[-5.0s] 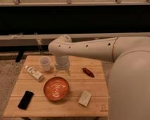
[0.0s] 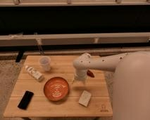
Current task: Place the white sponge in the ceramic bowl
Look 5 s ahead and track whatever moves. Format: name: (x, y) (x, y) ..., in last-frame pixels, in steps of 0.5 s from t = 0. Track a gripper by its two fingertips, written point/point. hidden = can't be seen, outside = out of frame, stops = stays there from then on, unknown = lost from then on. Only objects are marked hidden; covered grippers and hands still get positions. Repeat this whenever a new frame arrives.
white sponge: (85, 98) (85, 98) (85, 98) (85, 98) (85, 98) (85, 98) (85, 98) (85, 98) (86, 100) (87, 98) (84, 94)
robot's right gripper: (72, 83)/(84, 84) (72, 84)/(84, 85) (72, 84)/(84, 86) (73, 85)/(83, 86) (72, 85)/(86, 87) (75, 87)/(90, 88) (79, 91)/(95, 92) (80, 94)/(95, 96) (85, 95)/(90, 95) (87, 92)/(88, 92) (84, 88)/(85, 88)

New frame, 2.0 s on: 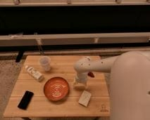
white sponge: (85, 98) (85, 98) (85, 98) (85, 98) (86, 100) (87, 98) (84, 94) (76, 88) (73, 87) (69, 85) (65, 84)
robot's right gripper: (72, 85)/(86, 87) (75, 87)/(90, 88) (79, 91)/(95, 92) (80, 94)/(95, 96) (85, 95)/(90, 95) (87, 92)/(88, 92) (84, 88)/(85, 88) (77, 83)/(78, 83) (73, 83)/(74, 82) (68, 81)/(70, 80) (64, 79)/(66, 79)

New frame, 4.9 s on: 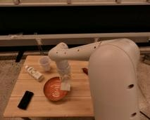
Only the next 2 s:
white sponge: (66, 84) (62, 83) (59, 84) (57, 86) (56, 88)
robot's right gripper: (66, 80)/(67, 79) (62, 79)/(63, 79) (57, 81)/(64, 78) (50, 82)/(67, 74) (48, 82)/(66, 73)

